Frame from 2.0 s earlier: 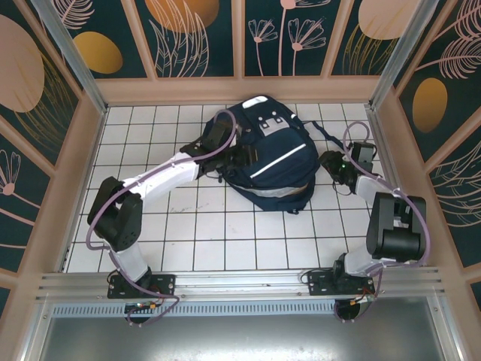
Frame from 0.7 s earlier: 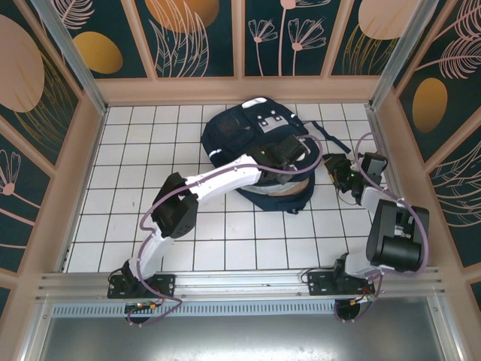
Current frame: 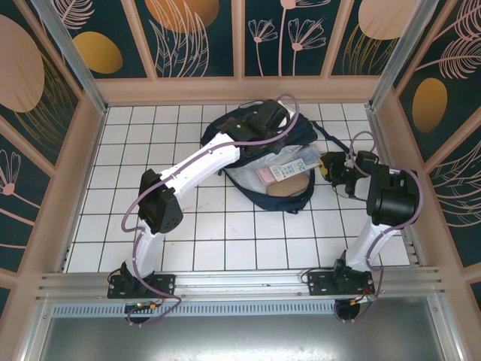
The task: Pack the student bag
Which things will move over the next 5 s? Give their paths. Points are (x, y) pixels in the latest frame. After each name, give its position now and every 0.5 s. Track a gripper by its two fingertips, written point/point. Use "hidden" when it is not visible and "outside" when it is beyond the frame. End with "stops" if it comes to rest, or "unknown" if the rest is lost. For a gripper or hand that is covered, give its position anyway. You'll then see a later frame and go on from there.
navy blue backpack: (263, 153) (263, 153) (263, 153) (263, 153) (260, 152) (252, 149) (251, 150) (252, 150) (253, 150) (252, 149) (251, 147)
clear stationery pack with white label: (289, 166) (281, 165) (267, 168) (267, 170) (268, 173) (272, 175) (283, 179) (283, 179) hidden hidden hidden
robot's left gripper: (277, 133)/(277, 133) (276, 132)/(276, 132) (276, 134)/(276, 134) (277, 137)/(278, 137) (273, 140)/(273, 140) (271, 145)/(271, 145) (262, 146)/(275, 147) (206, 179)/(218, 172) (218, 184)/(224, 178) (219, 182)/(226, 176) (223, 182)/(224, 181)
robot's right gripper: (319, 158)/(320, 165) (303, 149)/(303, 150) (287, 145)/(290, 153) (301, 157)/(308, 168) (302, 188)/(308, 195) (310, 171)/(311, 172) (312, 156)/(318, 160) (285, 186)/(291, 189) (272, 192)/(275, 194) (266, 179)/(271, 182) (258, 184)/(268, 187)

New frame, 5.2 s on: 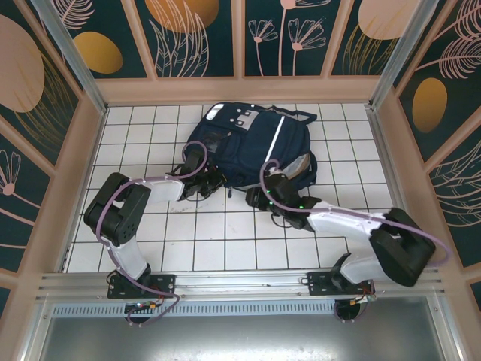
navy blue backpack: (250, 147) (250, 147) (250, 147) (251, 146) (251, 146) (243, 145) (224, 146) (222, 146) (220, 147) (216, 148) (209, 152)
robot's left gripper: (223, 182)/(224, 181) (223, 182)/(223, 182) (223, 182)/(223, 182) (224, 182)/(224, 182) (224, 182)/(224, 182) (204, 176)/(204, 176) (173, 165)/(173, 165) (185, 175)/(191, 165) (222, 193)/(228, 183) (201, 183)/(201, 183) (160, 180)/(163, 174)
robot's right gripper: (250, 194)/(261, 195) (226, 194)/(236, 195) (228, 192)/(235, 192) (233, 191)/(239, 192) (237, 191)/(238, 191) (249, 192)/(250, 192) (274, 183)/(274, 183) (251, 189)/(251, 189) (244, 191)/(245, 191) (255, 186)/(255, 186) (249, 179)/(249, 179)

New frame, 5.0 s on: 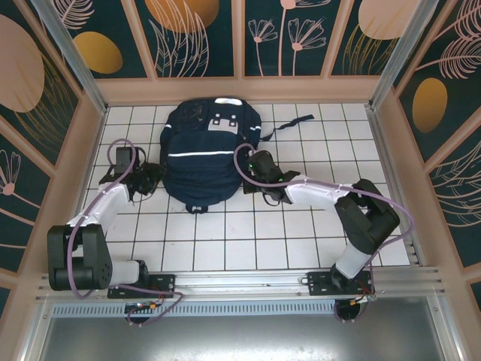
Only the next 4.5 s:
robot's left gripper: (159, 180)/(163, 173) (185, 196)/(189, 183) (193, 190)/(195, 184) (180, 184)/(180, 184) (190, 180)/(190, 180) (223, 182)/(229, 176) (176, 140)/(201, 126) (117, 177)/(142, 164) (123, 171)/(150, 163) (126, 166)/(153, 161)
robot's right gripper: (248, 179)/(249, 178) (225, 185)/(226, 185) (209, 191)/(210, 190) (236, 173)/(236, 173) (246, 158)/(247, 158) (270, 144)/(284, 145) (309, 137)/(335, 145) (331, 160)/(357, 168) (332, 162)/(357, 169) (327, 161)/(353, 166)

